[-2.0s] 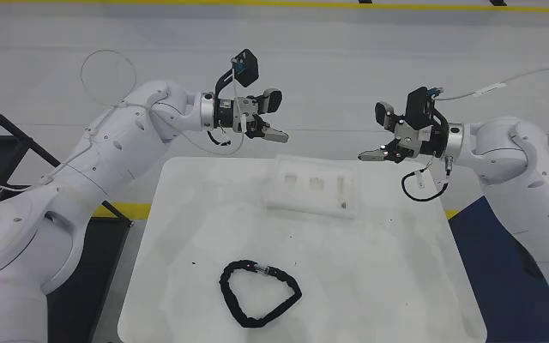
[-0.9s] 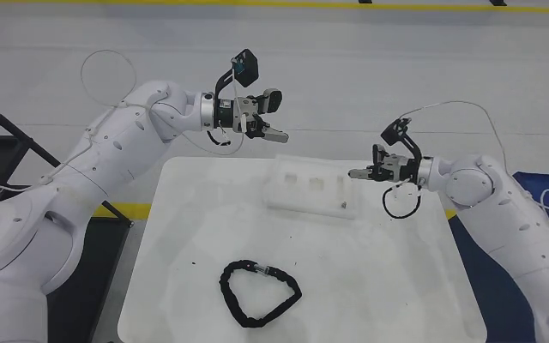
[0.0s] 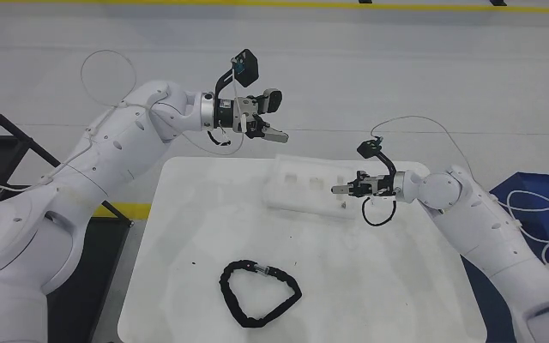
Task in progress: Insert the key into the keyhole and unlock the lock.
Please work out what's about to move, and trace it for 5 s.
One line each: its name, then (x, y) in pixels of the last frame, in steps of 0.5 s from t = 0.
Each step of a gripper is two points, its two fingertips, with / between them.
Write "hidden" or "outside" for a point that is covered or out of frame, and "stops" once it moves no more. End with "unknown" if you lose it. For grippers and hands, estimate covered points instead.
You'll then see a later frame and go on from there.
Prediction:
robot's right gripper: (331, 191)/(353, 180) (331, 193)/(354, 183) (327, 209)/(355, 200) (326, 210)/(354, 200) (324, 210)/(354, 201) (320, 210)/(351, 201) (320, 208)/(349, 201) (330, 209)/(348, 205) (332, 207)/(348, 204) (337, 208)/(347, 206) (342, 206)/(343, 206)

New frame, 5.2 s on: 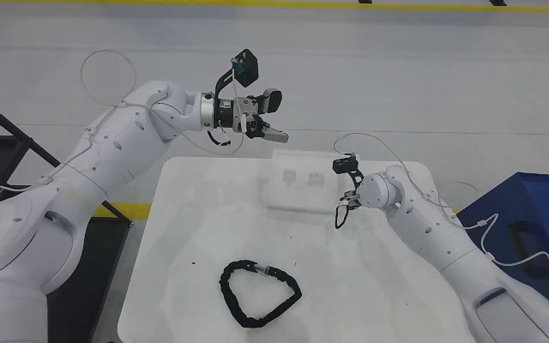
white foam block: (310, 182) (319, 182) (325, 180) stops
robot's right gripper: (343, 202)/(344, 202) (353, 202)/(353, 202) (357, 197)/(358, 197) (354, 198)/(355, 198) (356, 194)/(356, 194) (338, 195)/(360, 184) (345, 204)/(362, 194) (347, 206)/(361, 199) (352, 201)/(359, 197) (356, 200)/(359, 199) (357, 196)/(357, 196)

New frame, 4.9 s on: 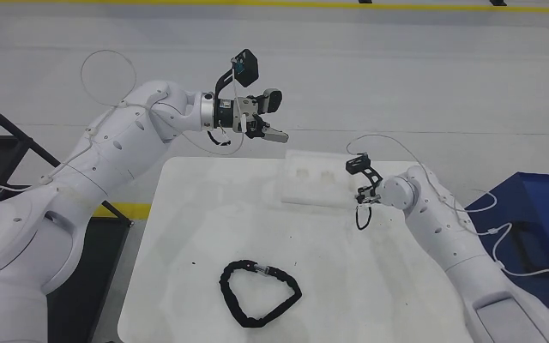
silver key: (355, 198) (348, 196) (343, 200) (348, 199) (362, 190) stops
robot's left gripper: (280, 97)/(287, 140) (280, 98)/(287, 140) (280, 98)/(287, 140) (280, 98)/(287, 140) (280, 97)/(287, 140) (277, 111)/(285, 154) (271, 153)/(274, 196) (276, 197)/(272, 242) (273, 211)/(269, 255) (273, 211)/(269, 255) (271, 212)/(266, 258)
robot's right gripper: (357, 198)/(357, 198) (351, 190)/(352, 190) (337, 208)/(337, 208) (354, 198)/(354, 198) (366, 191)/(366, 191) stops

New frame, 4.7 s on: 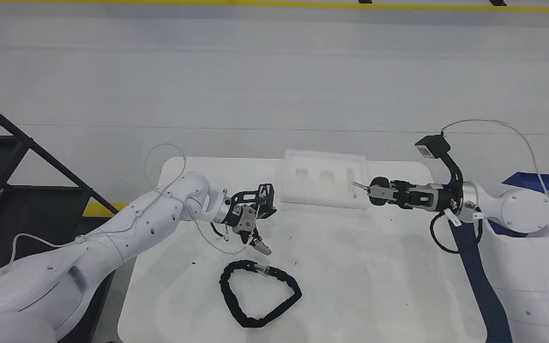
silver key: (365, 188) (365, 188) (365, 188) (365, 188) (365, 188) (365, 188) (358, 197) (335, 227) (320, 236) (319, 235) (315, 232)
black chain lock: (260, 293) (260, 293) (260, 293) (260, 293) (260, 293) (260, 292) (263, 284) (276, 252) (281, 233) stops
robot's left gripper: (273, 211)/(269, 255) (264, 217)/(257, 266) (262, 238)/(250, 289) (265, 244)/(253, 294) (267, 254)/(259, 285) (266, 265)/(266, 267) (275, 255)/(275, 257) (289, 229)/(289, 231) (298, 217)/(298, 220) stops
robot's right gripper: (366, 191)/(366, 191) (366, 191)/(366, 191) (366, 191)/(366, 191) (366, 191)/(366, 191) (366, 191)/(366, 191) (366, 191)/(366, 191) (361, 197)/(361, 197) (340, 230)/(340, 230) (323, 238)/(323, 238) (322, 238)/(322, 238) (315, 234)/(316, 234)

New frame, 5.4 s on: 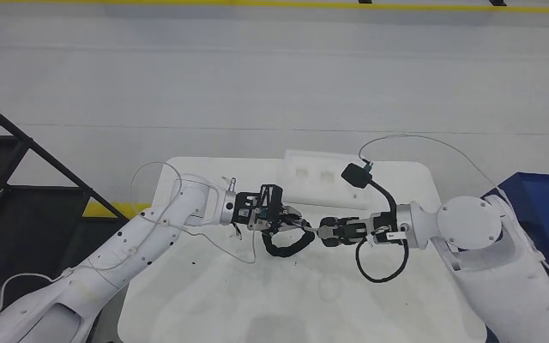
silver key: (312, 229) (311, 226) (313, 225) (313, 225) (312, 226) (310, 225) (309, 224) (308, 223) (306, 222) (310, 217) (314, 213)
robot's right gripper: (316, 233)/(316, 233) (315, 229)/(315, 229) (316, 228)/(317, 228) (316, 229)/(316, 229) (315, 229)/(316, 229) (313, 229)/(314, 229) (313, 227)/(314, 227) (311, 225)/(311, 224) (309, 223)/(310, 223) (302, 217)/(324, 212) (325, 246)/(331, 206)

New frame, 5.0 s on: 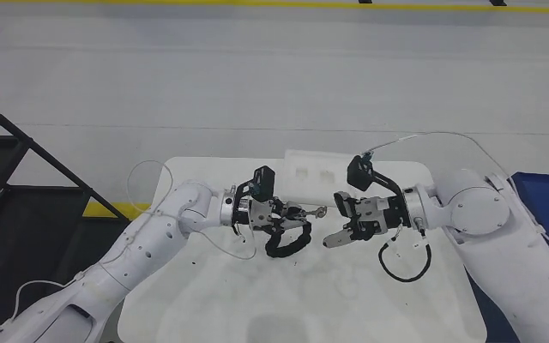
silver key: (314, 213) (313, 206) (313, 199) (312, 193) (309, 191) (307, 189) (306, 193) (305, 198) (306, 204) (308, 212) (311, 214)
robot's left gripper: (304, 216)/(304, 218) (308, 210)/(308, 212) (303, 204)/(303, 206) (304, 203)/(304, 205) (304, 201)/(305, 203) (303, 202)/(303, 204) (304, 207)/(304, 209) (304, 206)/(304, 208) (303, 208)/(304, 210) (308, 218)/(308, 221) (310, 221)/(310, 223)
robot's right gripper: (325, 246)/(331, 206) (325, 230)/(338, 180) (324, 237)/(335, 183) (313, 248)/(319, 180) (304, 250)/(307, 183) (310, 244)/(315, 179) (314, 254)/(310, 188) (313, 262)/(305, 195) (317, 260)/(308, 194) (319, 243)/(312, 192) (310, 221)/(309, 213)

